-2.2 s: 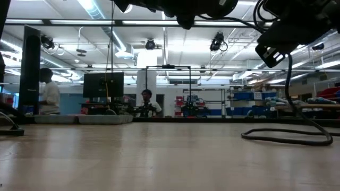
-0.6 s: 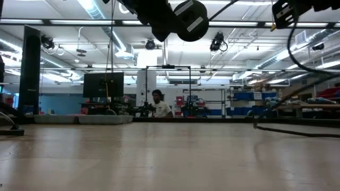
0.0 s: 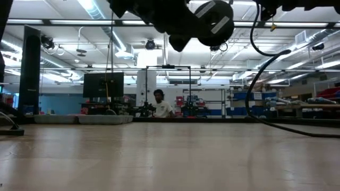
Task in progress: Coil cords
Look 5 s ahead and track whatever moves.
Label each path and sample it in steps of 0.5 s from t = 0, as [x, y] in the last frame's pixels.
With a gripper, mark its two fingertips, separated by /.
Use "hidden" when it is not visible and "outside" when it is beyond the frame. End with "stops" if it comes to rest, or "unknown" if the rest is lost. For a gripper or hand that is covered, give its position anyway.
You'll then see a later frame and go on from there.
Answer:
black braided cord: [259, 75] [253, 84] [256, 90] [266, 94] [282, 100] [296, 105] [303, 102] [313, 93] [319, 117] [285, 118] [273, 116]
black round cord spool with labels: [212, 23] [229, 19] [233, 14] [233, 7] [233, 0] [231, 3] [231, 9] [227, 6] [222, 20] [225, 13] [227, 7]
robot's left gripper: [208, 33]/[208, 33] [229, 28]/[229, 28] [232, 22]/[232, 22] [239, 3]/[239, 3] outside [232, 14]/[232, 14] [221, 27]/[221, 27] [221, 25]/[221, 25] [216, 36]/[216, 36] [219, 35]/[219, 35] [223, 24]/[223, 24]
robot's right gripper: outside [231, 5]/[231, 5] [221, 14]/[221, 14] [221, 24]/[221, 24] [232, 36]/[232, 36] [253, 42]/[253, 42] [267, 23]/[266, 23] [271, 2]/[268, 5] [276, 24]/[270, 32] [261, 64]/[259, 69] [254, 91]/[252, 94]

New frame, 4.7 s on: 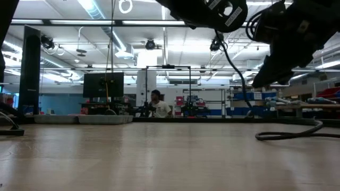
black braided cord: [271, 119] [274, 115] [274, 110] [280, 108] [303, 91] [308, 75] [297, 68] [292, 62] [271, 62] [261, 64] [326, 59]
black round cord spool with labels: [226, 10] [228, 5] [229, 3] [229, 5] [224, 13] [221, 19] [220, 20] [222, 15] [222, 13] [221, 14] [221, 16]
robot's left gripper: [221, 27]/[221, 27] [224, 23]/[224, 23] [226, 19]/[226, 19] [226, 19]/[226, 19] [219, 28]/[219, 28] [213, 38]/[213, 38] [214, 36]/[214, 36] [218, 31]/[218, 31] [220, 28]/[220, 28] [215, 36]/[215, 36] [216, 32]/[216, 32]
robot's right gripper: [255, 82]/[254, 85] [251, 87]/[249, 91] [241, 79]/[239, 83] [241, 78]/[241, 78] [275, 43]/[274, 43] [293, 7]/[293, 7] [272, 6]/[272, 7] outside outside outside outside

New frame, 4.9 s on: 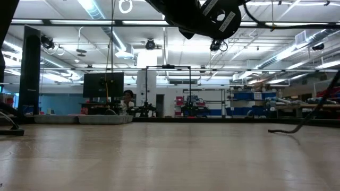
black braided cord: [332, 58] [304, 60] [275, 61] [247, 62] [276, 61] [211, 74] [218, 78] [236, 78] [231, 74] [229, 72] [233, 70]
black round cord spool with labels: [220, 18] [225, 12] [229, 6] [233, 0] [232, 0] [230, 0] [229, 0] [229, 0] [230, 0] stops
robot's left gripper: [214, 35]/[214, 35] [227, 9]/[227, 9] [230, 5]/[230, 5] [231, 2]/[231, 2] outside outside outside outside outside outside outside
robot's right gripper: outside outside outside outside [212, 4]/[208, 6] [221, 22]/[217, 24] [231, 32]/[228, 35] [237, 48]/[233, 51] [235, 54]/[232, 57] [230, 48]/[227, 52] [227, 51]/[227, 52]

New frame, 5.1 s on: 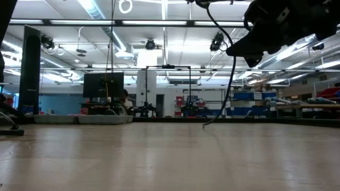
black braided cord: [234, 69] [264, 80] [289, 82] [306, 81] [287, 73] [260, 81] [236, 88] [223, 92] [227, 91] [245, 84] [265, 74]
black round cord spool with labels: [232, 0] [234, 0] [234, 0] [234, 0] [238, 2] [249, 11] [254, 11] [256, 8] [258, 5] [257, 1] [254, 0]
robot's left gripper: outside [238, 3]/[238, 3] [230, 17]/[230, 17] [229, 19]/[229, 19] [235, 20]/[235, 20] [250, 29]/[250, 29] [259, 22]/[259, 22] [261, 13]/[261, 13] [262, 12]/[262, 12] [264, 6]/[264, 6] outside
robot's right gripper: [228, 51]/[227, 52] [256, 59]/[255, 59] [292, 32]/[291, 32] outside outside outside outside [225, 6]/[224, 6] [230, 13]/[229, 13] [234, 14]/[228, 17] [238, 19]/[232, 23]

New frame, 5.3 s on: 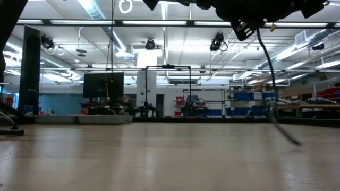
black braided cord: [273, 74] [281, 72] [281, 72] [279, 76] [267, 97] [271, 88] [287, 84] [289, 87] [277, 83] [260, 86] [256, 88]
black round cord spool with labels: [251, 0] [250, 0] [250, 0] [250, 0] [252, 0] [247, 11] [235, 39] [227, 48] [236, 25] [242, 5] [244, 0]
robot's left gripper: outside outside outside outside outside [252, 7]/[252, 7] [225, 58]/[225, 58] [215, 68]/[215, 68] [225, 44]/[225, 44] [239, 18]/[239, 18] [240, 14]/[240, 14]
robot's right gripper: [240, 8]/[234, 14] [252, 30]/[246, 36] [257, 40]/[252, 44] [237, 26]/[237, 26] [227, 70]/[227, 70] [250, 57]/[247, 62] [295, 57]/[290, 64] [315, 65]/[310, 72] [287, 11]/[281, 20] [252, 33]/[248, 37] [253, 42]/[249, 45]

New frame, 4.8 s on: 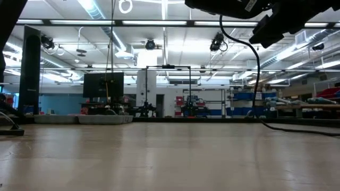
black braided cord: [256, 88] [255, 88] [254, 88] [253, 88] [252, 88] [252, 88] [257, 86] [276, 81] [285, 71] [263, 67] [253, 62]
robot's left gripper: [240, 14]/[240, 14] [243, 12]/[243, 12] [242, 14]/[242, 14] [246, 10]/[246, 10] [247, 8]/[247, 8] [247, 8]/[247, 8] [246, 9]/[246, 9] [247, 10]/[247, 10] [240, 18]/[240, 18] [245, 20]/[245, 20] [252, 11]/[252, 11]
robot's right gripper: [255, 38]/[251, 41] [250, 52]/[247, 54] [252, 48]/[250, 49] [249, 43]/[247, 43] [247, 46]/[244, 46] [237, 58]/[236, 57] [245, 50]/[245, 50] [270, 46]/[270, 46] [299, 10]/[299, 10] outside outside

